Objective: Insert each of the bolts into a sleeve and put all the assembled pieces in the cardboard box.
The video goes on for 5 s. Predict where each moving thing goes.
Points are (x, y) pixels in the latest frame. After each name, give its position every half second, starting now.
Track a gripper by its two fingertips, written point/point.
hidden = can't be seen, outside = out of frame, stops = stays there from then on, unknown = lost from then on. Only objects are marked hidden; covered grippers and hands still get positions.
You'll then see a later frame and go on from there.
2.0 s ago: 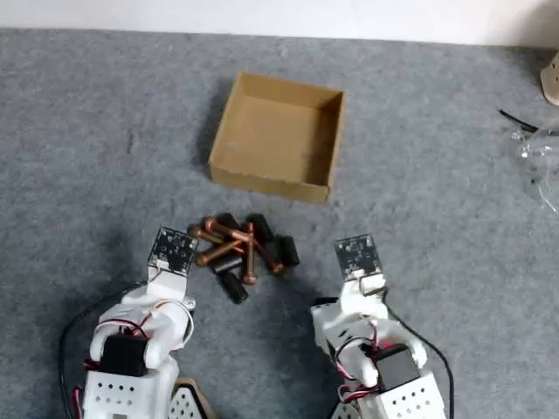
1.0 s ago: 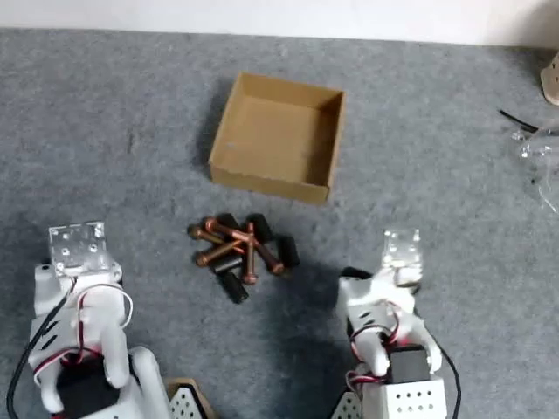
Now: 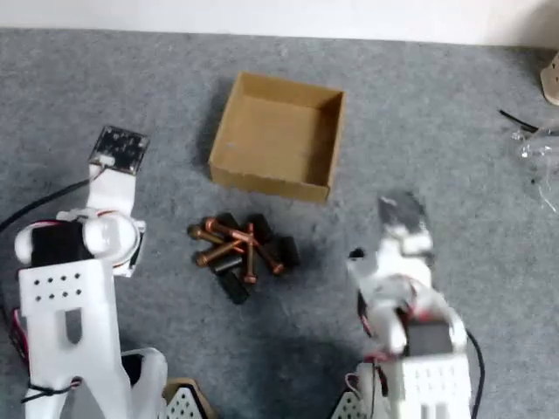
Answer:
black sleeve: (287, 251) (287, 251) hidden hidden hidden (293, 251) (298, 251) (298, 245) (299, 242) (299, 244) (300, 246)
left gripper: (126, 244)/(137, 244) (131, 239)/(143, 241) (132, 239)/(144, 241) (132, 239)/(144, 241) (132, 239)/(144, 241) (136, 243)/(148, 244) (148, 246)/(161, 248) (182, 243)/(217, 229) (202, 242)/(242, 223) (208, 243)/(246, 225) (211, 243)/(248, 227)
right gripper: (352, 255)/(362, 251) (305, 260)/(318, 255) (279, 258)/(299, 249) (277, 256)/(302, 246) (275, 255)/(306, 244) (284, 253)/(308, 246) (289, 252)/(308, 247) (290, 246)/(308, 241) stops

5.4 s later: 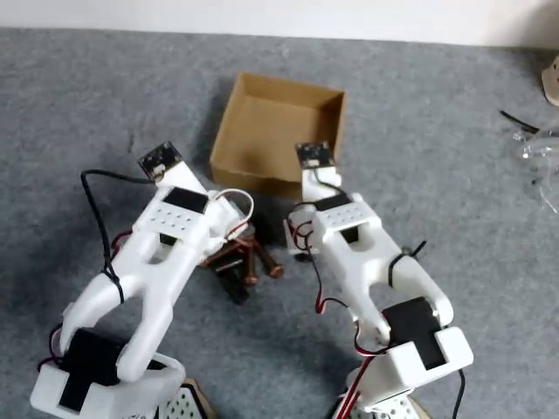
copper bolt: (229, 230) hidden hidden (223, 230) (217, 234) (213, 234) (214, 226) hidden (207, 164) (205, 157) (211, 161)
black sleeve: (301, 249) (301, 249) (301, 249) (301, 249) (301, 249) (301, 247) (300, 242) hidden (273, 227) (252, 229) (241, 230)
left gripper: (213, 243)/(250, 229) (216, 239)/(247, 227) (219, 236)/(240, 226) (218, 236)/(230, 229) (212, 238)/(225, 235) (208, 238)/(221, 237) (207, 225)/(220, 225) (203, 199)/(216, 200) (203, 176)/(217, 176) (203, 169)/(217, 168) (211, 172)/(224, 169)
right gripper: (293, 250)/(311, 245) (293, 250)/(311, 245) (293, 250)/(311, 245) (293, 250)/(311, 245) (293, 250)/(311, 245) (292, 248)/(311, 244) (292, 242)/(310, 238) (291, 235)/(309, 229) (264, 230)/(281, 219) (244, 232)/(261, 219) (233, 233)/(249, 217)

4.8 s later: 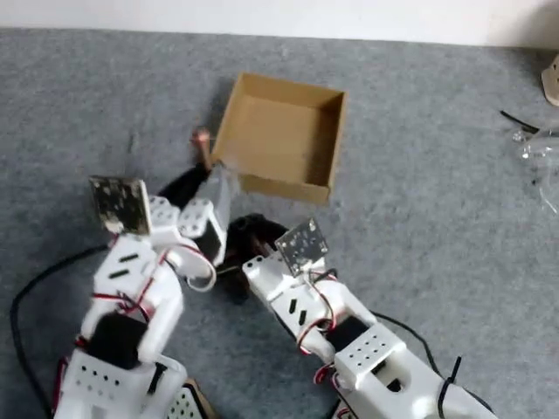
copper bolt: (204, 153) (211, 164) (217, 170) (225, 178) (231, 188) (237, 199) (251, 192) (262, 209) (267, 219) (269, 230) (272, 236)
black sleeve: (240, 230) (242, 229) (248, 227) (252, 229) (253, 236) (253, 242) (257, 243) (275, 242) (277, 242) stops
left gripper: (203, 165)/(217, 163) (210, 174)/(224, 171) (216, 181)/(230, 178) (223, 190)/(237, 187) (229, 199)/(243, 197) (234, 208)/(248, 206) (248, 202)/(262, 201) (261, 215)/(275, 216) (266, 221)/(282, 224) (269, 218)/(289, 227) (279, 222)/(292, 228)
right gripper: (232, 234)/(249, 219) (234, 233)/(249, 217) (240, 230)/(256, 214) (244, 232)/(260, 217) (245, 240)/(261, 226) (246, 248)/(263, 234) (250, 249)/(268, 237) (266, 247)/(287, 234) (267, 247)/(291, 235) stops

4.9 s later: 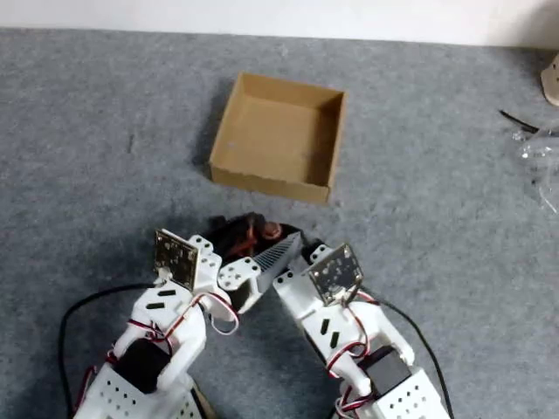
cardboard box: (278, 138) (278, 138) (278, 138) (278, 138) (278, 138) (278, 138) (278, 138) (278, 138) (280, 138) (288, 139) (291, 141)
copper bolt: (272, 236) hidden (270, 227) (279, 219) (288, 211) (276, 163) (292, 128) (300, 134) (301, 142) hidden hidden
black sleeve: (279, 246) hidden (270, 234) (278, 227) (287, 220) (274, 171) (290, 133) hidden hidden hidden hidden
left gripper: (285, 226)/(299, 233) (259, 206)/(269, 208) (238, 194)/(252, 190) (211, 201)/(223, 204) (184, 208)/(195, 217) (168, 199)/(177, 209) stops
right gripper: (269, 251)/(293, 238) (262, 235)/(285, 219) (259, 233)/(280, 216) (269, 227)/(289, 210) (278, 220)/(298, 203) (265, 173)/(285, 162) (282, 136)/(301, 127) (292, 142)/(310, 136) (294, 154)/(321, 145) (296, 152)/(337, 142) (288, 167)/(326, 156)

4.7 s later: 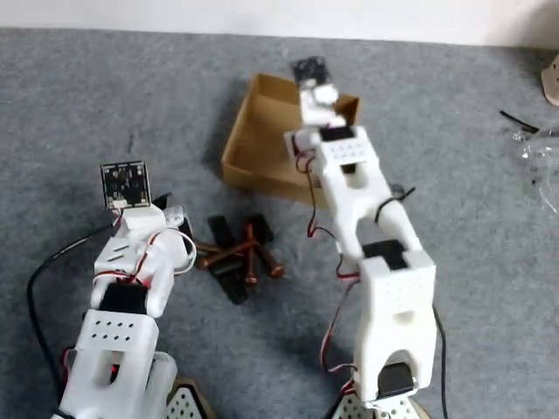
left gripper: (169, 196)/(178, 207) (169, 196)/(178, 207) (169, 196)/(178, 207) (161, 194)/(171, 205) (149, 192)/(159, 203) (136, 189)/(147, 200) (121, 189)/(132, 198) (115, 189)/(127, 197) (114, 189)/(126, 197) (114, 189)/(126, 197) (121, 189)/(132, 197)
right gripper: (299, 149)/(338, 140) (282, 179)/(318, 167) (264, 208)/(297, 193) (252, 239)/(282, 222) (243, 270)/(271, 252) (234, 301)/(259, 282) (216, 298)/(250, 275) (218, 297)/(245, 278) (222, 297)/(241, 282) (226, 294)/(241, 280) (237, 285)/(252, 272)

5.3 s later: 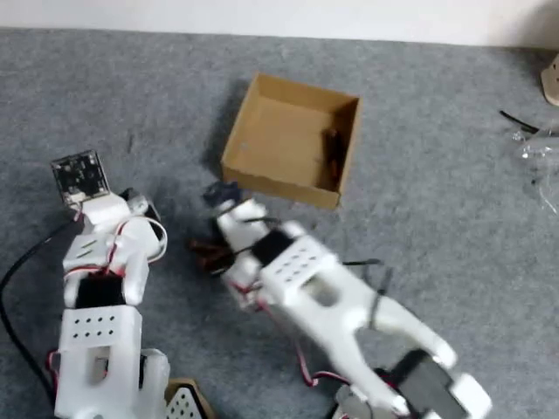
left gripper: (130, 189)/(141, 196) (157, 218)/(170, 218) (186, 248)/(201, 250) (194, 241)/(213, 232) (201, 242)/(231, 229) (203, 243)/(257, 218) (192, 253)/(227, 235) (195, 255)/(222, 239) (194, 255)/(213, 242) (191, 252)/(205, 242) (192, 251)/(203, 242)
right gripper: (247, 280)/(263, 267) (294, 262)/(312, 252) stops

